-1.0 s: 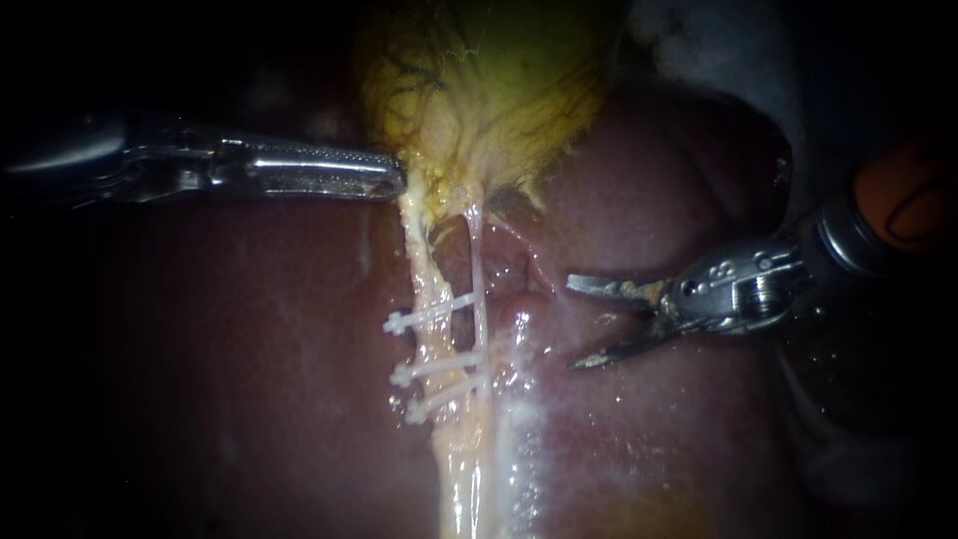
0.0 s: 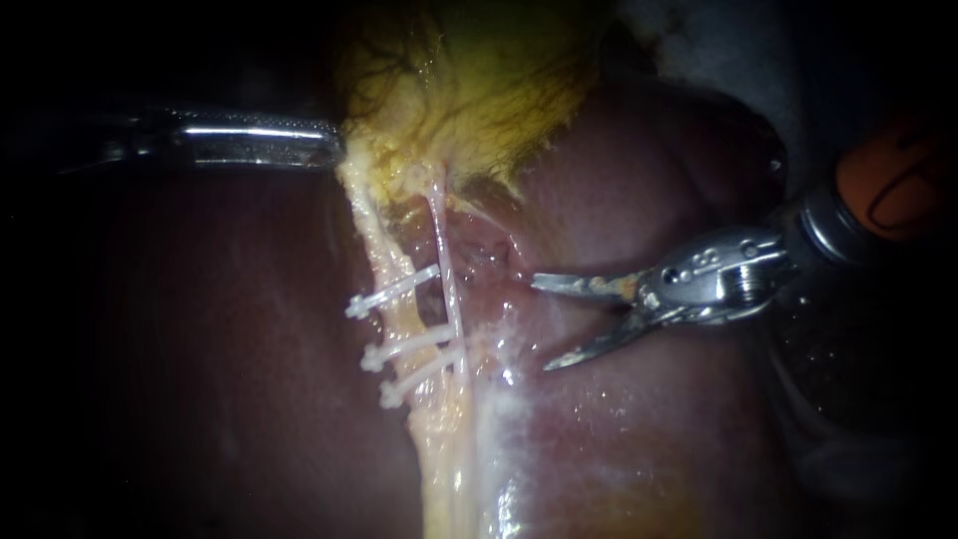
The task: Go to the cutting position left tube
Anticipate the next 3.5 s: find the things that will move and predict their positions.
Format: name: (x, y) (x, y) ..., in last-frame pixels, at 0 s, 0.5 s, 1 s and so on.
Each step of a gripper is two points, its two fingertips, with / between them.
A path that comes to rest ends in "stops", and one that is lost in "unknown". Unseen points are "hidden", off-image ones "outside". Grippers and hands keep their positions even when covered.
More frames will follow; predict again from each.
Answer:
right gripper: (531, 280)/(543, 368) (464, 277)/(476, 356) (442, 290)/(452, 364) (436, 290)/(447, 358) (429, 296)/(440, 354) (417, 301)/(419, 353) (378, 317)/(395, 368) (339, 334)/(371, 382)

